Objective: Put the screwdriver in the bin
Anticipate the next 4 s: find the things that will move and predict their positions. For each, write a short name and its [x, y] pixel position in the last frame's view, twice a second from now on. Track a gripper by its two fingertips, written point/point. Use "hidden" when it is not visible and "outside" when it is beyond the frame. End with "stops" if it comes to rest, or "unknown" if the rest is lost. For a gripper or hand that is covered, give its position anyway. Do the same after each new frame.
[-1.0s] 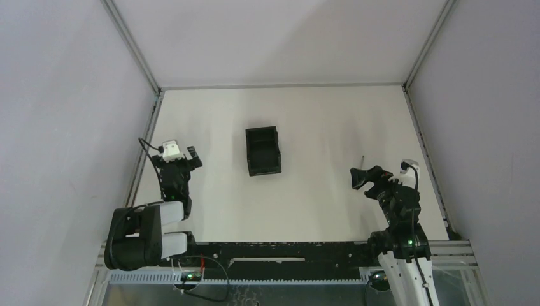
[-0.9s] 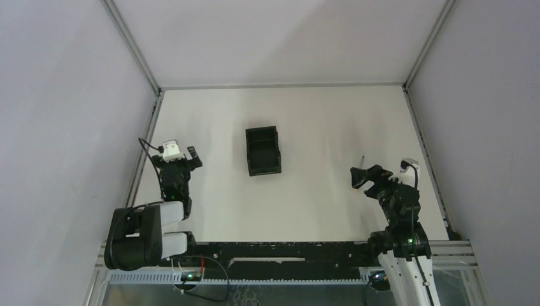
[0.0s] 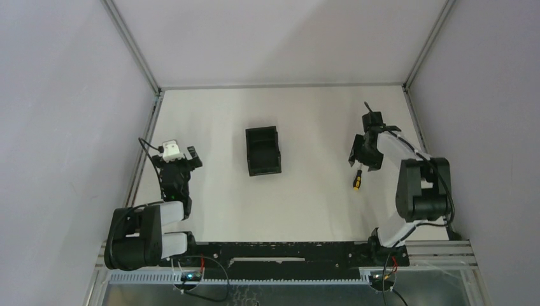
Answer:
yellow and black screwdriver: [359, 174] [355, 157] [351, 137] [281, 133] [270, 149] [267, 157] stops
right gripper: [351, 166]/[369, 171] [350, 154]/[360, 156] [348, 135]/[354, 136] [278, 130]/[282, 129] [266, 147]/[271, 145] [271, 158]/[277, 156] [292, 164]/[301, 162] [312, 169]/[325, 168] [327, 175]/[340, 176]

